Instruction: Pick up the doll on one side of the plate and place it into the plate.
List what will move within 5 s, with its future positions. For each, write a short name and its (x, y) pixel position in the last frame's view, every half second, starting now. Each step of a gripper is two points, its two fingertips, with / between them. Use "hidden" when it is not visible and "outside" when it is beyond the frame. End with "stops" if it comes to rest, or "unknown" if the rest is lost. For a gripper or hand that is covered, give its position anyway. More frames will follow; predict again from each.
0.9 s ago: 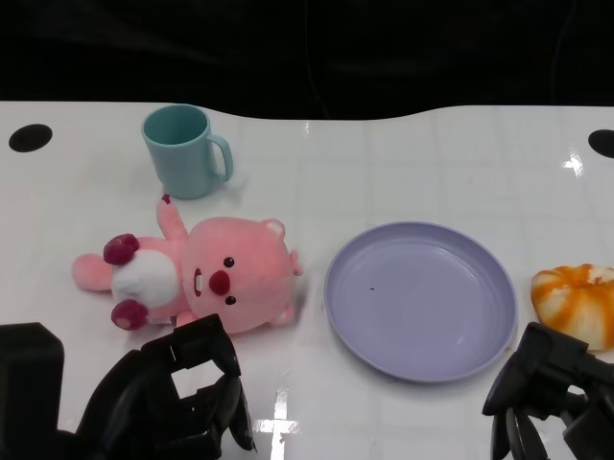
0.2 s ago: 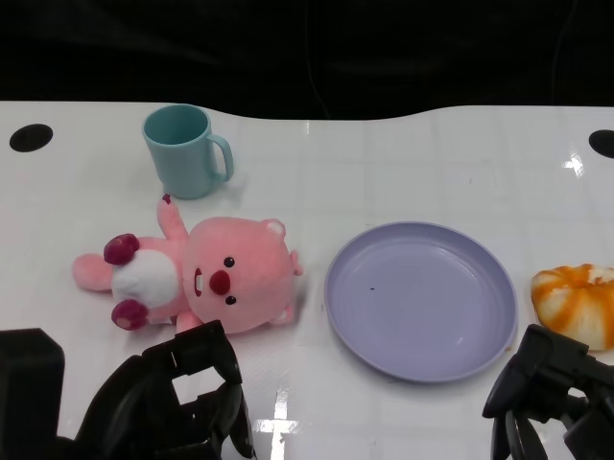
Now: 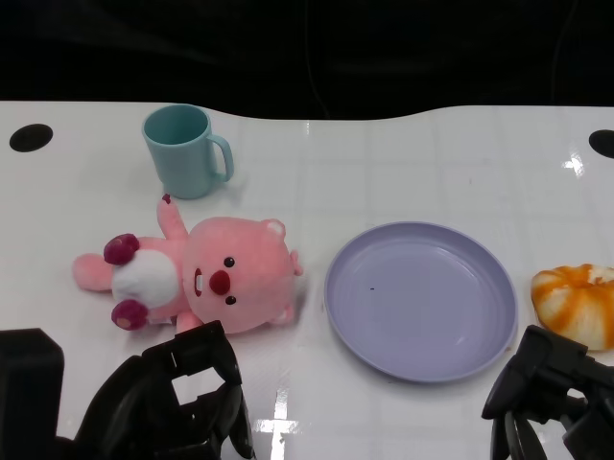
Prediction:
pink plush doll: (198, 275) (198, 275) (198, 275) (198, 275) (198, 275) (198, 274) (198, 272) (197, 267) (200, 272) (206, 274) (213, 273)
left gripper: (252, 457)/(240, 385) (272, 410)/(265, 336) (249, 347)/(256, 250) (213, 327)/(231, 200) (188, 325)/(215, 198) (176, 321)/(200, 212) (168, 315)/(186, 229) (171, 308)/(181, 242) (173, 313)/(184, 246) (181, 315)/(193, 242) (192, 315)/(206, 235)

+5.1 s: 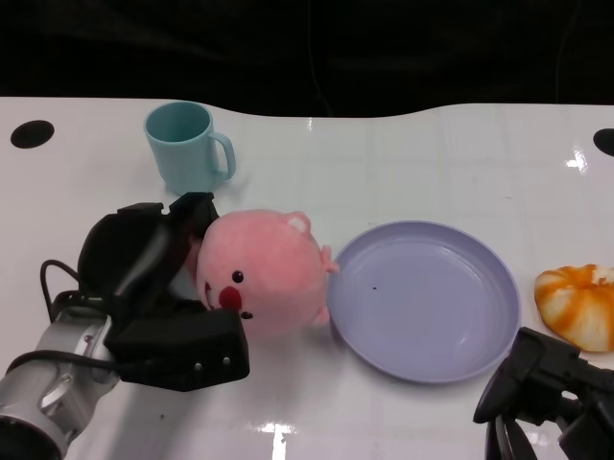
pink plush doll: (215, 273) (282, 265) (362, 244) (400, 250) (418, 278) (415, 287) stops
left gripper: (194, 315)/(208, 234) (263, 310)/(276, 222) (341, 288)/(351, 204) (381, 292)/(388, 210) (390, 307)/(411, 222) (389, 302)/(421, 193) (384, 299)/(420, 167) (368, 285)/(385, 162) (307, 247)/(336, 208) (282, 358)/(274, 297) (280, 434)/(250, 356)
right gripper: (490, 458)/(475, 421) (491, 458)/(476, 425) (488, 458)/(471, 426) (486, 458)/(467, 431) (483, 458)/(465, 435) (487, 458)/(469, 432) (488, 458)/(470, 430) (487, 458)/(470, 427) stops

